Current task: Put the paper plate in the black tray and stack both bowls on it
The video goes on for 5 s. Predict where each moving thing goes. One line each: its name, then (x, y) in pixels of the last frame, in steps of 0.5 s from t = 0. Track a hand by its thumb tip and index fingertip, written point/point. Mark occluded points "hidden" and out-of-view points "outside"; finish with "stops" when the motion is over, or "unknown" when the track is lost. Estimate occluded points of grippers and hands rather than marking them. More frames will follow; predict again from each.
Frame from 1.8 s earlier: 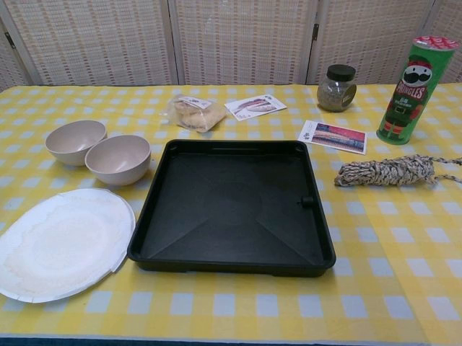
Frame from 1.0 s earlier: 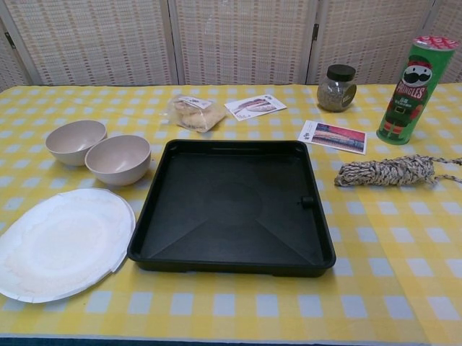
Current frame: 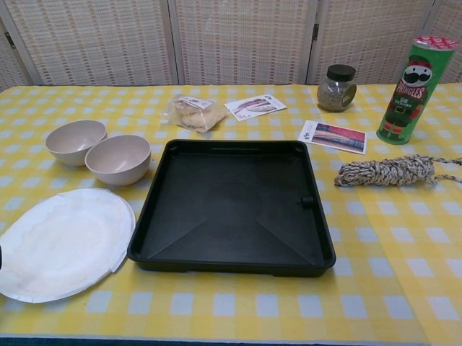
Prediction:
white paper plate: (64, 244) (64, 244) (64, 244) (67, 241) (70, 237) (68, 230) (51, 214) (13, 160) (70, 160) (152, 170) (220, 186)
left robot hand: (0, 300)/(0, 272) (0, 306)/(6, 283) (9, 304)/(14, 281) (17, 293)/(17, 278) (25, 282)/(20, 273) (27, 269)/(18, 265) (14, 256)/(4, 253) outside (42, 205)/(35, 200) (109, 213)/(106, 204) (177, 229)/(177, 217)

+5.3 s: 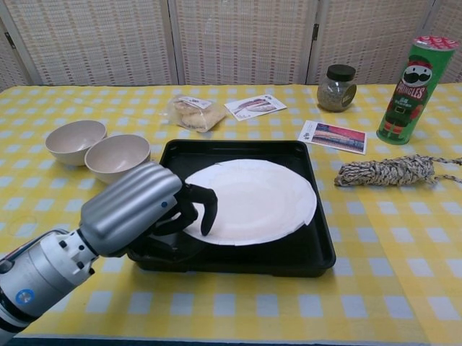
white paper plate: (247, 202) (239, 188) (234, 195) (230, 201) stops
beige bowl: (118, 159) (118, 159) (118, 159) (118, 159) (118, 159) (118, 159) (121, 156) (133, 145) (159, 144) (199, 148) (233, 178)
left robot hand: (204, 244)/(204, 234) (184, 233)/(205, 217) (205, 225)/(218, 200) (192, 231)/(224, 151) (147, 202)/(167, 154) (108, 176)/(117, 161) (114, 179)/(119, 168) (119, 173)/(117, 168) (141, 170)/(140, 164) (177, 175)/(177, 170) (210, 203)/(212, 196)

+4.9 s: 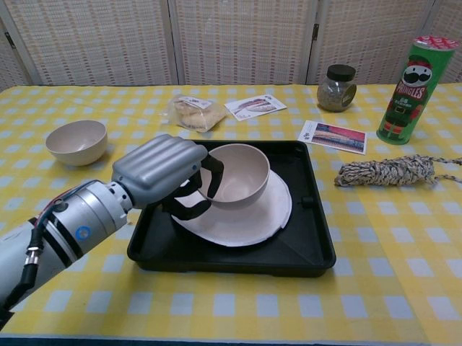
beige bowl: (77, 143) (77, 143) (77, 143) (77, 143) (77, 143) (77, 143) (77, 143) (84, 143) (97, 127) (134, 128) (176, 140)
left robot hand: (210, 203)/(210, 197) (209, 207)/(221, 194) (163, 162)/(182, 132) (96, 147)/(108, 127) (56, 147)/(63, 130) (53, 156)/(59, 139) (59, 160)/(62, 150) (67, 159)/(68, 152) (80, 146)/(80, 139) (110, 150)/(110, 142) (151, 161)/(153, 153)

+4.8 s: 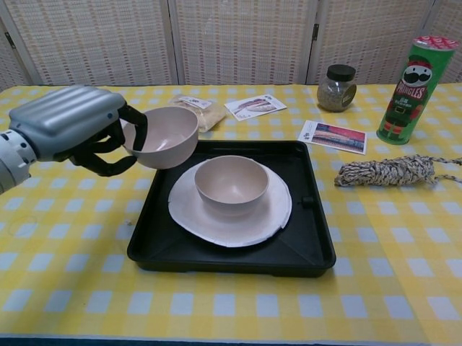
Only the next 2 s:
beige bowl: (160, 137) (200, 144) (233, 166) (232, 178) (232, 178)
left robot hand: (135, 158)/(136, 150) (174, 166)/(177, 159) (204, 185)/(207, 179) (205, 189)/(209, 181) (162, 169)/(186, 130)

